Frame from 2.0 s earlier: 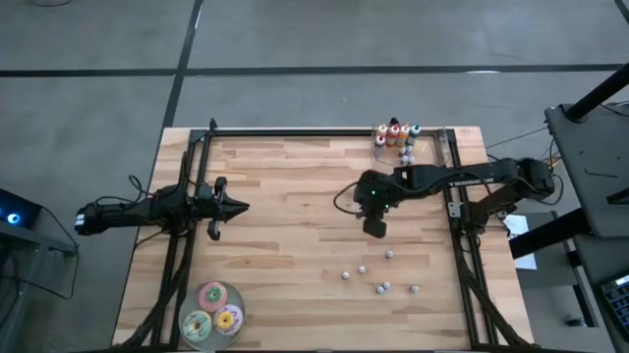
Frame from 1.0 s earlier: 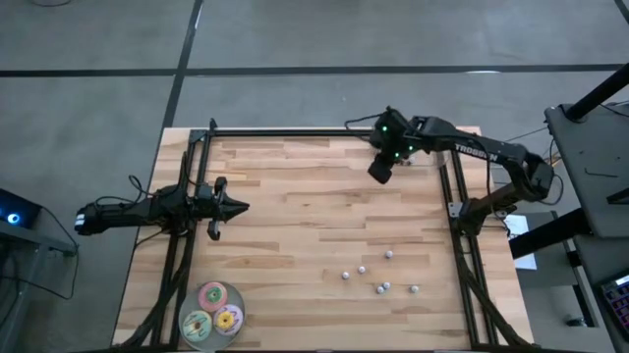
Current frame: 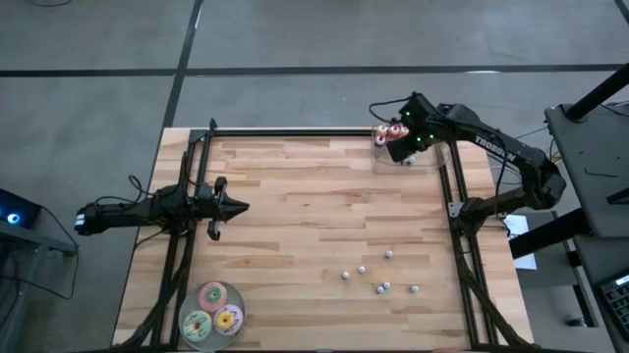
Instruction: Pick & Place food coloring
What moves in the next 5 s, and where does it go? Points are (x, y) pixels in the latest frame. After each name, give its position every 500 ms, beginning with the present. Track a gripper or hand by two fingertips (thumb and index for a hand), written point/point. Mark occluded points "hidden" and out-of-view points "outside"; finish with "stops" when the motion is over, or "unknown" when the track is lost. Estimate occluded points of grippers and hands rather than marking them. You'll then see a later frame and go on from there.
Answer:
right gripper: (403, 148)/(398, 153) (413, 149)/(408, 153) (415, 150)/(409, 154) (417, 151)/(411, 154) (419, 152)/(413, 155) (423, 153)/(417, 156) (427, 154)/(421, 156) stops

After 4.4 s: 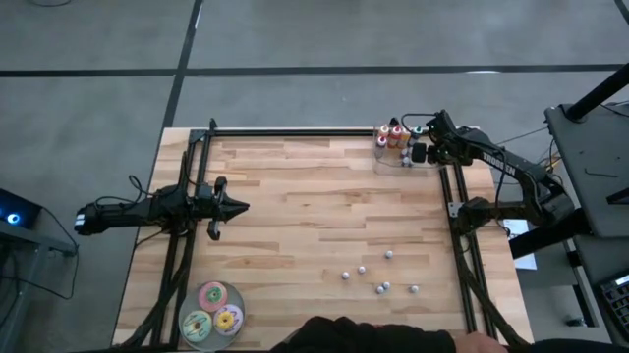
right gripper: (428, 158)/(422, 161) (426, 158)/(420, 161) (425, 158)/(419, 161) (424, 158)/(418, 161) (424, 160)/(419, 163) (426, 163)/(420, 165) (428, 163)/(419, 166) (429, 159)/(416, 165) (427, 152)/(414, 159) (420, 149)/(408, 158) (403, 157)/(395, 167)
human hand: (490, 351)/(507, 350) (484, 351)/(501, 349) (478, 351)/(495, 347) (472, 351)/(488, 346) (464, 349)/(479, 342) (460, 348)/(475, 340) (461, 348)/(477, 340) (468, 350)/(484, 344) outside outside outside

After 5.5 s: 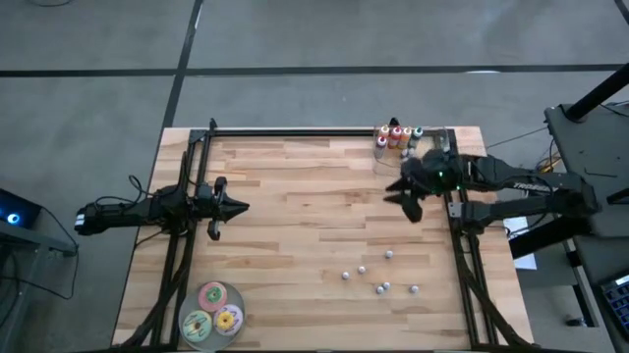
right gripper: (385, 189)/(383, 199) (384, 205)/(384, 217) (383, 220)/(385, 235) (387, 229)/(391, 243) (391, 236)/(398, 250) (391, 242)/(398, 255) (387, 247)/(394, 260) stops

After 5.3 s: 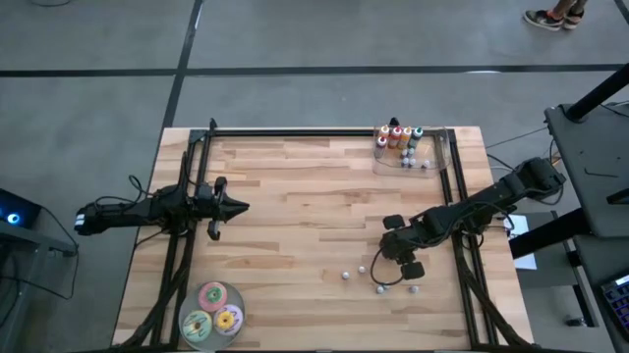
right gripper: (386, 252)/(390, 258) (386, 252)/(390, 258) (383, 244)/(387, 250) (374, 215)/(375, 221) (382, 186)/(381, 192) (395, 159)/(391, 164) (396, 151)/(392, 155) (395, 152)/(390, 156) (397, 156)/(392, 160) stops

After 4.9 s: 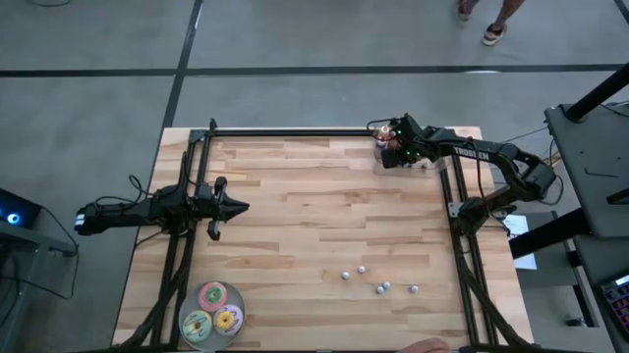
right gripper: (400, 159)/(394, 163) (400, 159)/(394, 163) (400, 159)/(394, 163) (402, 158)/(392, 164) (402, 158)/(392, 164) (400, 154)/(390, 161) (397, 151)/(387, 159) (390, 153)/(381, 161) (380, 169)/(375, 178) (371, 210)/(372, 222) (378, 245)/(381, 260)

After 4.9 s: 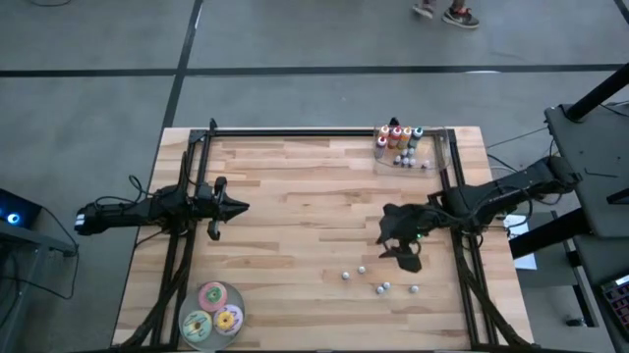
right gripper: (376, 242)/(379, 257) (385, 264)/(390, 277) (370, 268)/(374, 281) (364, 266)/(371, 279) (359, 264)/(367, 276) stops

